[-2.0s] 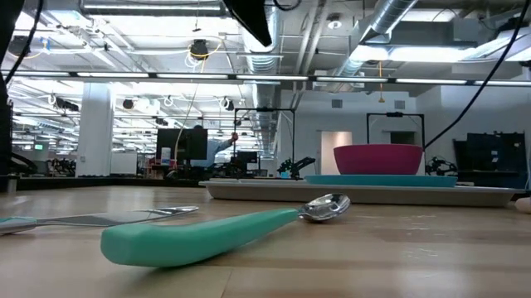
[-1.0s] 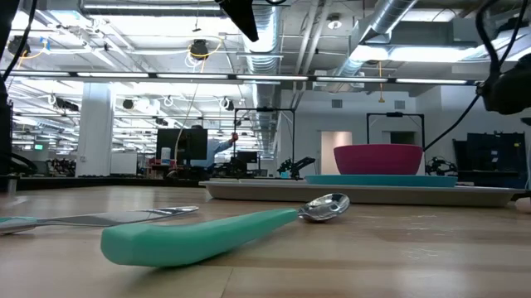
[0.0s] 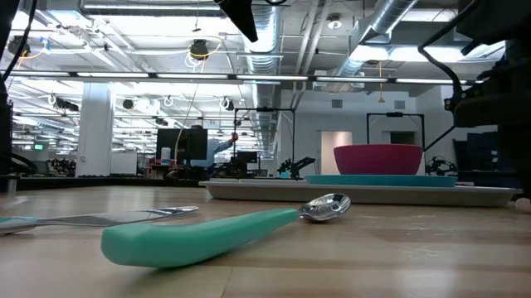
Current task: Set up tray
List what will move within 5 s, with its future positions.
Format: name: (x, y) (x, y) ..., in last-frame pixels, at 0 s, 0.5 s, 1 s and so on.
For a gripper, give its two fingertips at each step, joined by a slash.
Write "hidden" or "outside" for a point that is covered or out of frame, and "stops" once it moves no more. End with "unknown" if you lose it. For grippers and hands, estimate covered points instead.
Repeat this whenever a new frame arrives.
pale cloth napkin: (526, 204) hidden hidden (521, 184) (410, 174) (302, 153) (274, 156) (264, 178) (263, 179) stops
iridescent metal fork: hidden hidden hidden hidden (470, 227) (452, 224) stops
robot's left gripper: (256, 41)/(257, 42) (256, 42)/(257, 42) (256, 42)/(257, 42) (225, 38)/(226, 39) (218, 19)/(219, 19) (201, 11)/(202, 11) outside outside stops
robot's right gripper: outside outside outside (515, 173)/(516, 173) (349, 111)/(349, 111) (281, 88)/(281, 88) (279, 96)/(283, 98) (281, 104)/(289, 109) (247, 166)/(254, 167) (257, 186)/(263, 187) (258, 193)/(264, 195)

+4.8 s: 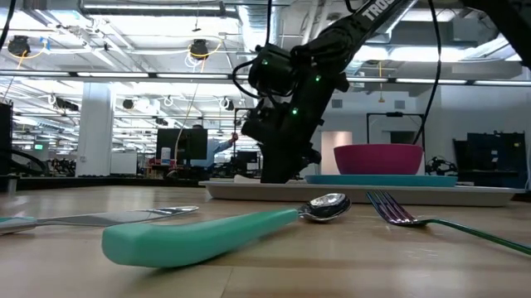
pale cloth napkin: (261, 180) (256, 180) (251, 180) stops
robot's left gripper: outside outside outside (166, 59)/(168, 58) (244, 113)/(245, 110) (252, 179)/(255, 179) (249, 186)/(253, 186) (259, 182)/(263, 182) (262, 178)/(266, 178) (263, 178)/(267, 178) (270, 191)/(274, 190)
robot's right gripper: (262, 192)/(268, 193) (245, 182)/(251, 184) (269, 105)/(273, 108) (363, 46)/(362, 52) (410, 73)/(406, 80) (412, 58)/(407, 64) stops

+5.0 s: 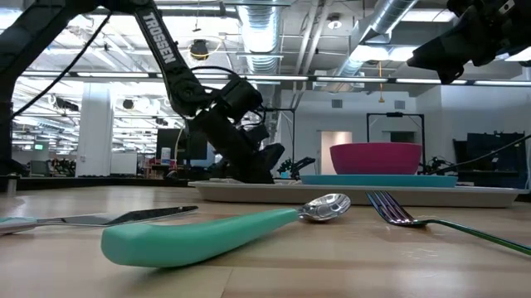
robot's left gripper: (270, 191)/(274, 190) (275, 189)/(279, 189) (267, 131)/(271, 129) (222, 48)/(224, 36) (237, 120)/(243, 110) (277, 107)/(284, 95) outside (314, 21)/(314, 21) (285, 167)/(285, 167) (279, 181)/(279, 181) (280, 182)/(280, 182)
robot's right gripper: (412, 56)/(407, 62) (412, 56)/(407, 63) (412, 56)/(407, 62) (408, 43)/(403, 46) (404, 0)/(400, 3) outside (398, 27)/(394, 30) (395, 46)/(390, 49) stops

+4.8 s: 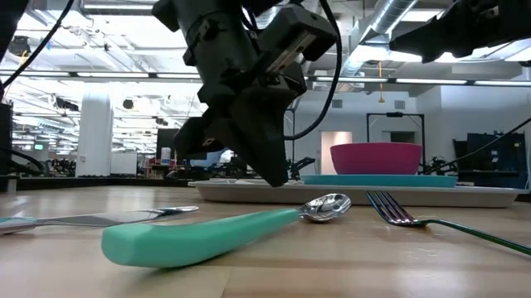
spoon with mint green handle: (226, 230) (226, 230) (226, 230) (229, 229) (234, 223) (240, 217) (238, 166) (247, 145) (265, 151) (210, 94) (229, 105)
robot's left gripper: (284, 183)/(284, 183) (271, 186)/(272, 185) (307, 168)/(330, 143) (302, 233)/(328, 219) (290, 255)/(308, 256) (282, 257)/(291, 260) (297, 218)/(298, 218) (271, 125)/(271, 125) (275, 152)/(275, 152) (224, 100)/(224, 100) (226, 93)/(226, 93)
robot's right gripper: (394, 44)/(389, 47) (394, 44)/(389, 47) (394, 44)/(389, 47) (394, 48)/(390, 51) (394, 49)/(389, 52) (394, 49)/(389, 52) (394, 49)/(389, 51) (394, 49)/(389, 51) (396, 57)/(391, 60) (403, 79)/(398, 82) (410, 94)/(405, 97)

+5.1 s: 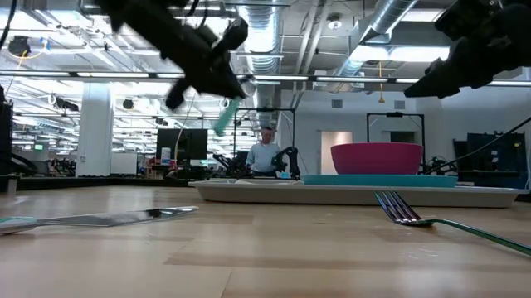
spoon with mint green handle: (233, 107) (247, 165) (243, 175) (241, 180) stops
iridescent metal fork: (455, 224) (455, 224) (455, 224) (455, 224) (455, 224) (455, 224) (455, 224) (455, 224) (455, 224) (456, 225) (436, 240)
robot's left gripper: (246, 97)/(246, 97) (255, 160)/(255, 160) (239, 183)/(243, 181) (243, 180)/(250, 176) (272, 141)/(277, 136) (294, 90)/(298, 81) (323, 49)/(330, 35) (438, 145)/(457, 133) (447, 189)/(470, 181) (432, 229)/(454, 223) (397, 239)/(416, 236)
robot's right gripper: (409, 92)/(404, 96) (407, 88)/(402, 91) (407, 88)/(402, 91) (407, 88)/(402, 91) (407, 89)/(402, 92) (407, 89)/(402, 91) (405, 83)/(400, 86) (400, 71)/(396, 74) stops

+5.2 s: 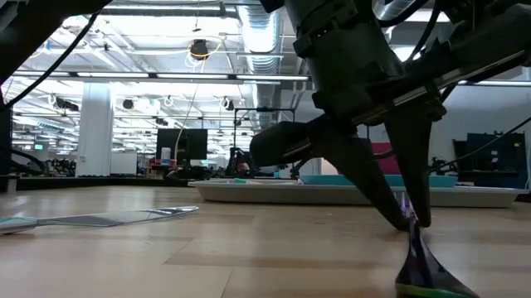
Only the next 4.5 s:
iridescent metal fork: (423, 250) (368, 182) (327, 158) (296, 163) (275, 168) (270, 169) (268, 179) stops
robot's left gripper: (386, 241)/(405, 239) (388, 224)/(389, 224) (282, 146)/(282, 146) (281, 151)/(281, 151) (269, 176)/(269, 176) (267, 175)/(267, 175) (263, 174)/(271, 176) (261, 124)/(270, 125) (225, 50)/(237, 45) outside

